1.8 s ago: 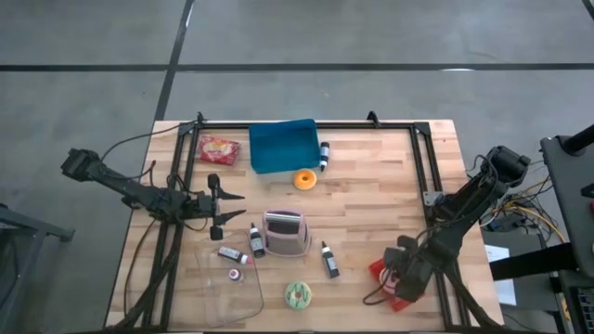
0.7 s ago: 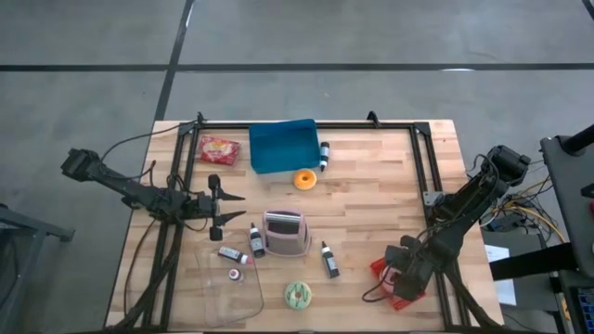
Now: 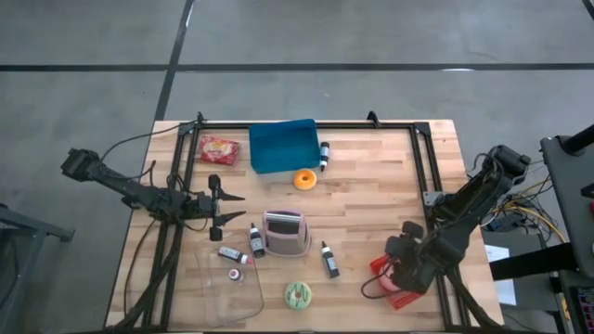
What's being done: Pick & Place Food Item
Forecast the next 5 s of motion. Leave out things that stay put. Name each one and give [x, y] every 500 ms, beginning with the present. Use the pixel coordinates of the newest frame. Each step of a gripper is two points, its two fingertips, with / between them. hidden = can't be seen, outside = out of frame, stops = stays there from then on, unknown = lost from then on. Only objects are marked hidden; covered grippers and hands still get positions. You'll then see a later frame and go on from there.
robot's left gripper: [245, 200]/[246, 212] [245, 200]/[246, 212] [245, 195]/[246, 207] [238, 179]/[242, 189] [241, 173]/[246, 182] [244, 174]/[249, 184] stops
robot's right gripper: [389, 261]/[392, 250] [368, 237]/[370, 224] [351, 234]/[351, 221] [346, 223]/[345, 211] [342, 198]/[341, 187] [327, 190]/[325, 180] [316, 188]/[314, 179] [313, 186]/[311, 177] [311, 187]/[308, 179] [309, 189]/[306, 181] [309, 190]/[309, 189]

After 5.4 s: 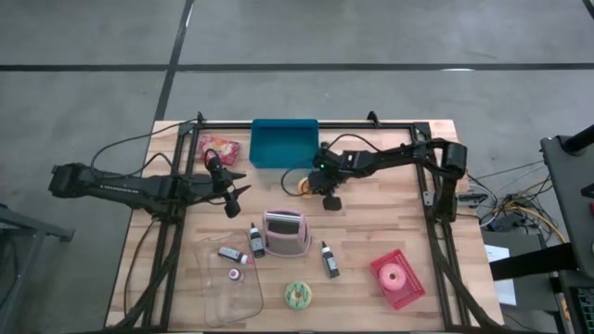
orange donut with chocolate icing: [309, 187] [318, 192] [339, 205] [356, 228] [373, 250] [385, 262] hidden hidden hidden hidden hidden
robot's right gripper: [313, 194]/[313, 194] [323, 199]/[323, 199] [342, 213]/[342, 213] [358, 237]/[358, 237] [377, 260]/[377, 260] [394, 275]/[394, 275] [404, 277]/[404, 277] [400, 278]/[400, 278] [397, 285]/[397, 285] stops

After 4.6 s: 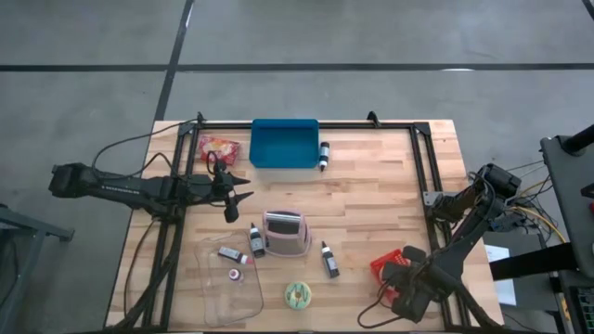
orange donut with chocolate icing: hidden hidden hidden [392, 265] [382, 248] [365, 211] [356, 191] [352, 185] stops
robot's left gripper: [251, 182]/[253, 192] [251, 182]/[253, 192] [251, 182]/[253, 193] [252, 184]/[254, 194] [259, 189]/[258, 201] [258, 191]/[256, 204] [270, 184]/[267, 198] [322, 177]/[321, 190] [337, 171]/[337, 183] [343, 172]/[343, 185] [346, 172]/[346, 184]
robot's right gripper: [398, 284]/[398, 284] [397, 284]/[397, 283] [397, 284]/[397, 283] [395, 279]/[396, 279] [386, 261]/[386, 261] [363, 220]/[363, 220] [351, 190]/[351, 190] stops

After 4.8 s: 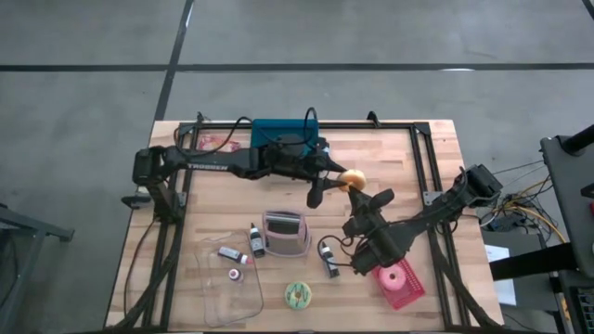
orange donut with chocolate icing: [351, 181] [352, 181] [354, 182] [354, 182] [353, 182] [347, 173] [341, 171] [318, 174] [296, 204] [313, 204] [328, 210]
robot's left gripper: [346, 173]/[346, 185] [347, 174]/[346, 186] [348, 173]/[347, 185] [355, 176]/[354, 187] [353, 182]/[353, 182] [345, 169]/[345, 170] [342, 169]/[342, 169] [317, 160]/[317, 161] [288, 210]/[288, 210] [307, 201]/[307, 201] [344, 208]/[344, 208]
robot's right gripper: [349, 186]/[349, 186] [349, 186]/[349, 186] [349, 186]/[349, 186] [349, 186]/[349, 186] [349, 186]/[349, 186] [347, 188]/[348, 187] [340, 197]/[345, 190] [346, 209]/[355, 197] [362, 212]/[372, 199] [366, 212]/[377, 199] [372, 228]/[381, 213]

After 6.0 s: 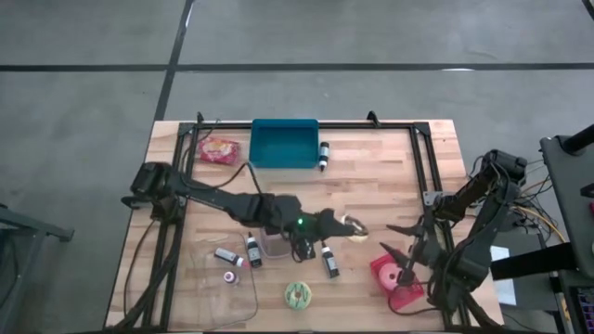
orange donut with chocolate icing: [354, 228] [351, 222] [350, 221] [350, 219] [349, 219] [347, 220] [346, 220] [345, 219] [345, 217] [349, 218] [362, 223]
robot's left gripper: [352, 233]/[352, 233] [349, 227]/[349, 227] [349, 228]/[349, 228] [349, 227]/[349, 227] [349, 226]/[349, 226] [349, 227]/[349, 227] [349, 228]/[348, 228] [351, 226]/[347, 229] [348, 224]/[344, 230] [310, 214]/[305, 229] [272, 202]/[270, 219]
robot's right gripper: [380, 242]/[386, 227] [368, 251]/[372, 238] [358, 235]/[364, 223] [356, 232]/[362, 220] [356, 225]/[360, 218] [352, 225]/[352, 225] [353, 223]/[353, 223] [353, 222]/[353, 222] [353, 222]/[353, 222] [354, 225]/[354, 225] [373, 220]/[373, 220]

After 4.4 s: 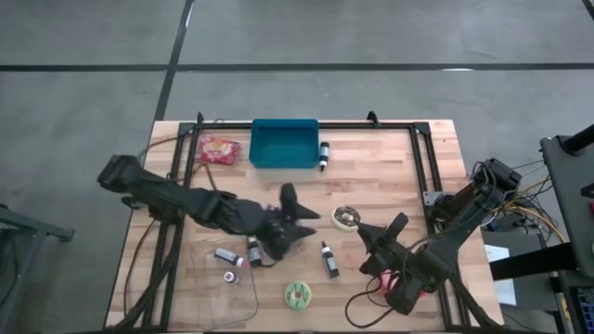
orange donut with chocolate icing: [346, 218] [358, 217] [377, 247] [391, 268] [401, 274] [404, 280] [408, 286] stops
robot's left gripper: [320, 215]/[316, 229] [277, 205]/[275, 221] [260, 197]/[260, 214] [261, 198]/[260, 214] [261, 198]/[260, 214] [261, 198]/[260, 214] [261, 197]/[260, 213] [256, 190]/[257, 206] [244, 184]/[247, 200] stops
robot's right gripper: [355, 224]/[355, 224] [366, 222]/[366, 222] [383, 249]/[383, 249] [399, 269]/[399, 269] [409, 278]/[409, 277] [412, 286]/[414, 276] [410, 304]/[414, 287] [365, 286]/[369, 268] [337, 267]/[342, 252] [319, 265]/[324, 249] [324, 260]/[332, 245]

